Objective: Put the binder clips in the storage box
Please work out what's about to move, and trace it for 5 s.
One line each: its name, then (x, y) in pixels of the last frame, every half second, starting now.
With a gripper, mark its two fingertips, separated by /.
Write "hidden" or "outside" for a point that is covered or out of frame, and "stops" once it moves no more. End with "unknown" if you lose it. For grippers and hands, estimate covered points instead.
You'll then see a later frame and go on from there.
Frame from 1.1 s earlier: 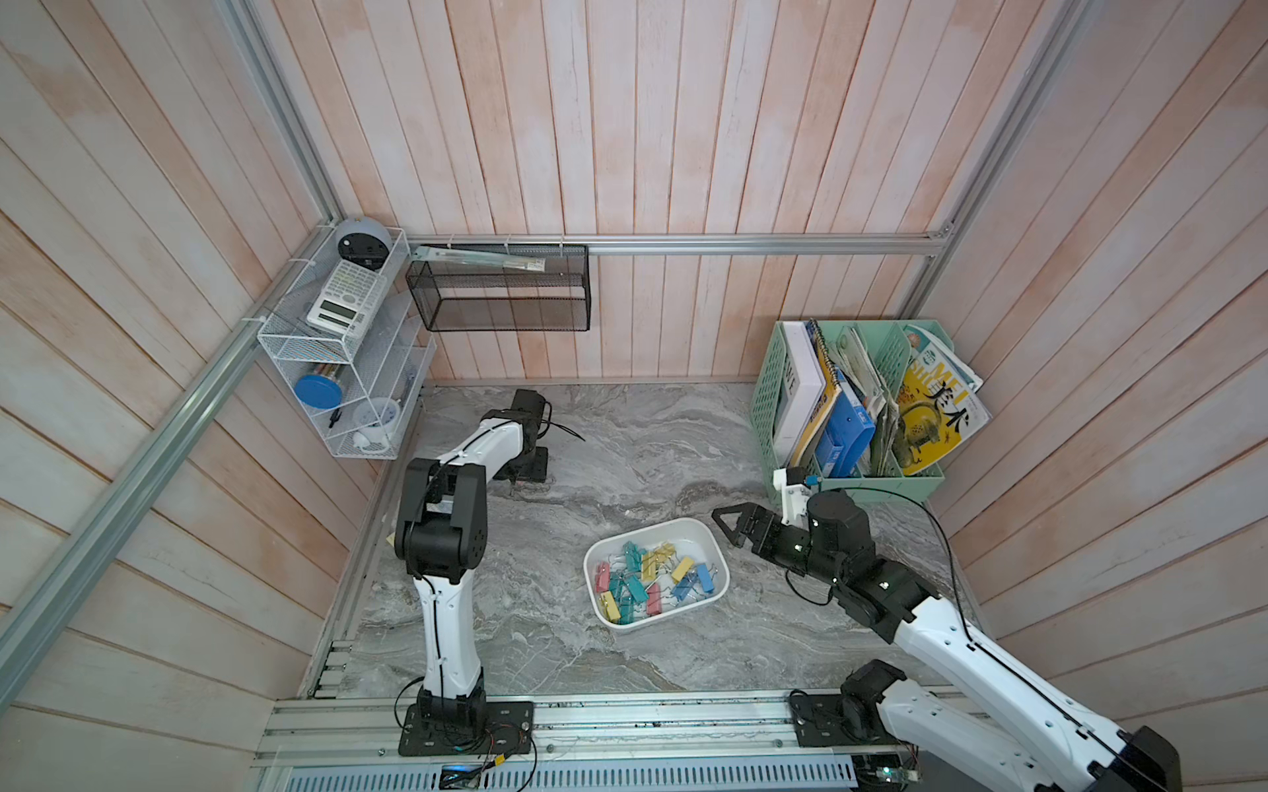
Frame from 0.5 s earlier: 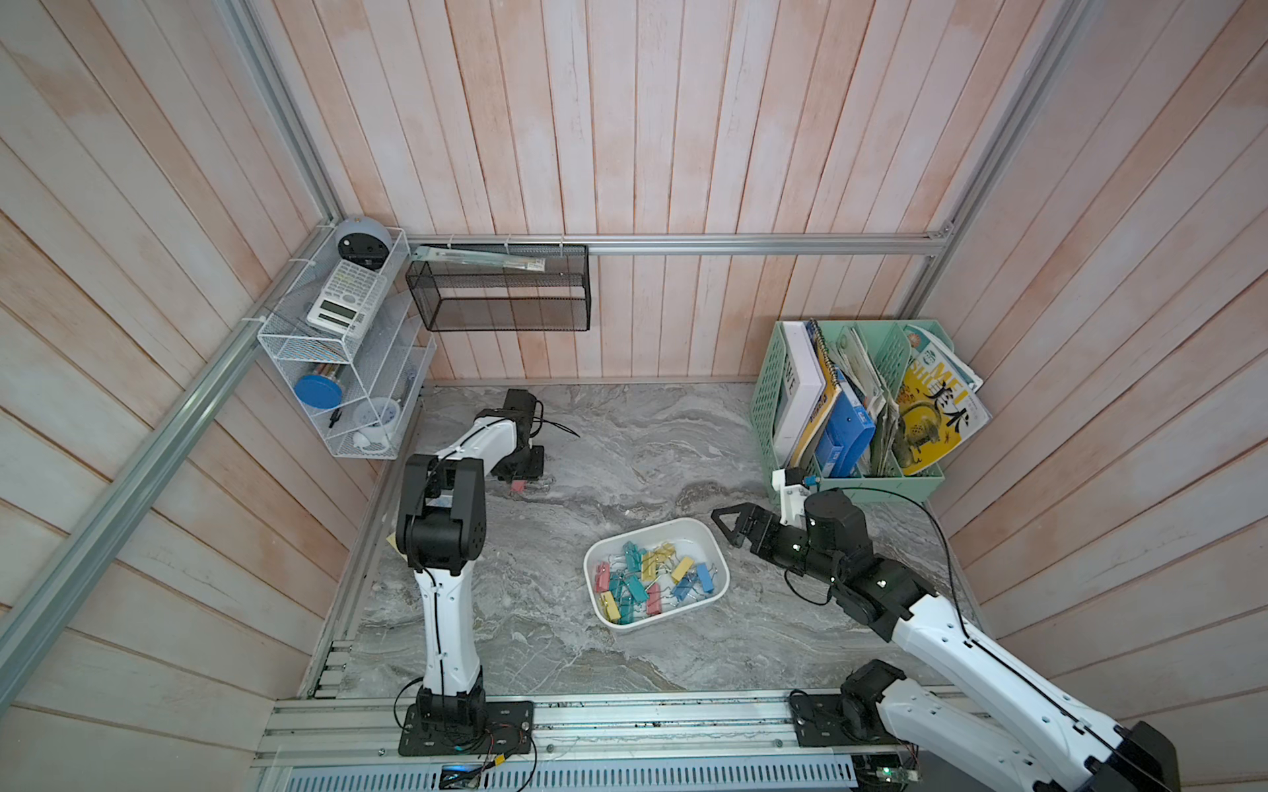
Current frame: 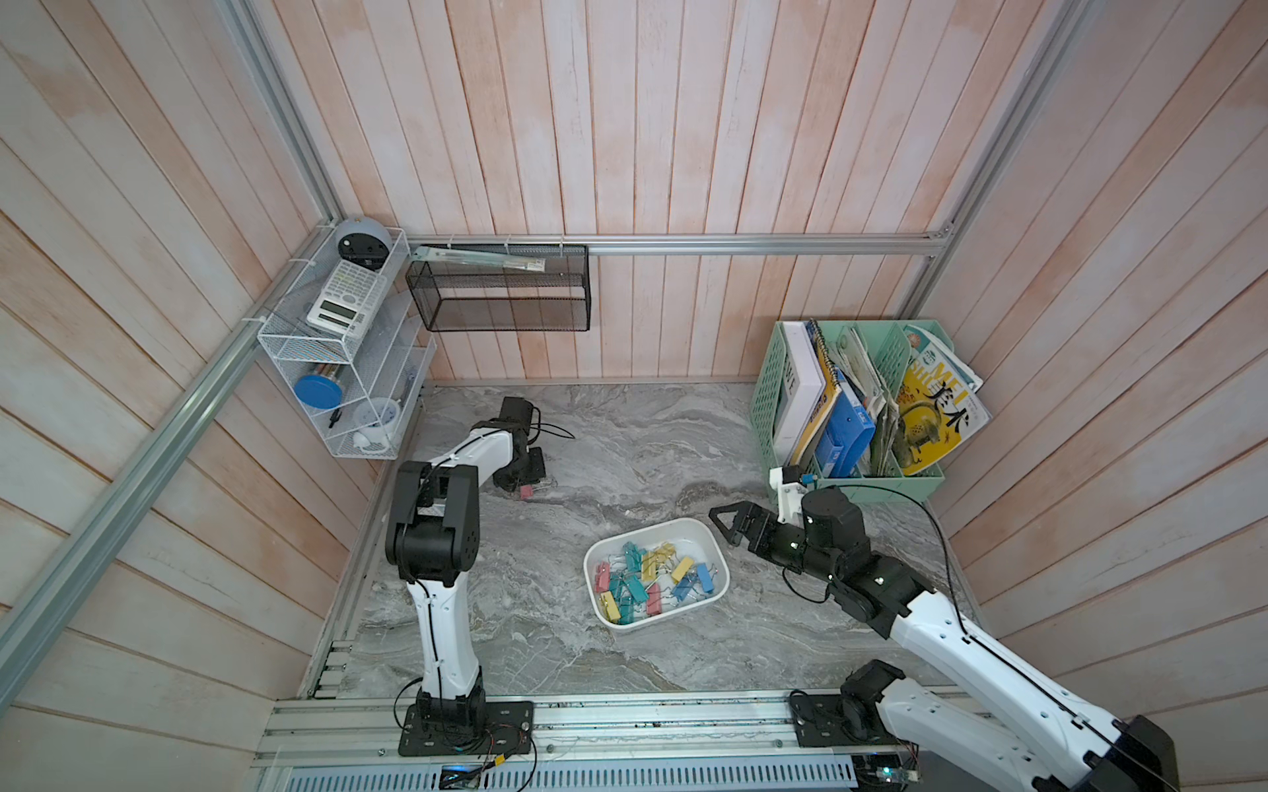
red binder clip: (527, 491) (553, 471) hidden hidden (674, 501) hidden hidden (691, 550) stops
robot's left gripper: (522, 482)/(534, 479) (550, 457)/(562, 452) (656, 464)/(669, 463) (672, 470)/(685, 469) (617, 451)/(664, 444) (551, 463)/(599, 449) (532, 468)/(580, 453) (485, 471)/(532, 452) (472, 443)/(509, 439) (494, 445)/(495, 445) (523, 445)/(524, 444)
robot's right gripper: (710, 512)/(741, 528) (731, 498)/(758, 520) (693, 492)/(716, 501) (693, 479)/(695, 480) (691, 501)/(693, 502) (701, 537)/(703, 536) (696, 543)/(700, 542) (711, 522)/(734, 519) (704, 517)/(741, 511) (695, 521)/(735, 513) (737, 500)/(775, 512)

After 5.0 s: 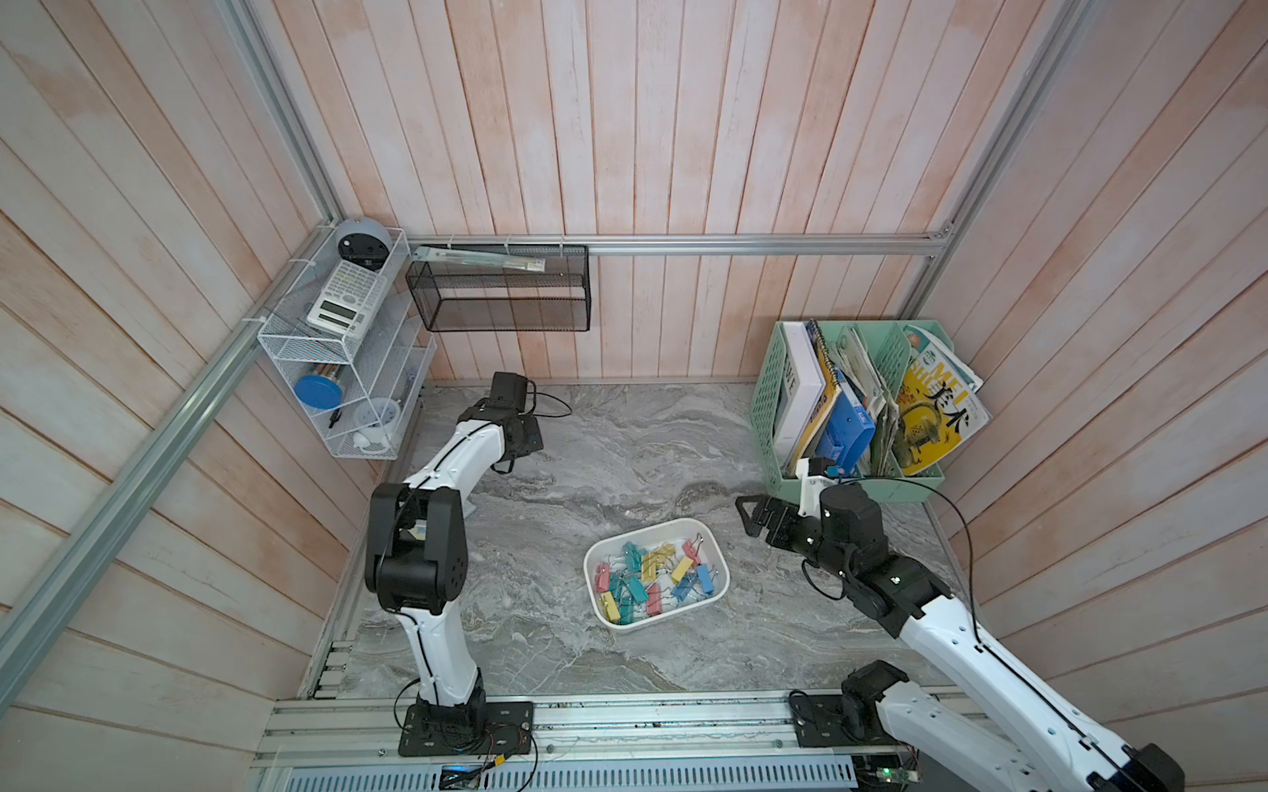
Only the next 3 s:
red binder clip: hidden (678, 487) hidden hidden (676, 541) stops
robot's left gripper: (523, 445)/(525, 444) (659, 491)/(660, 492) (662, 531)/(663, 532) (664, 538)/(668, 542) (652, 516)/(674, 535) (494, 485)/(549, 484) (443, 504)/(494, 492)
robot's right gripper: (737, 500)/(775, 512) (757, 500)/(788, 521) (755, 501)/(785, 523) (754, 504)/(784, 527) (761, 505)/(794, 525) (803, 491)/(854, 508) (816, 495)/(867, 508)

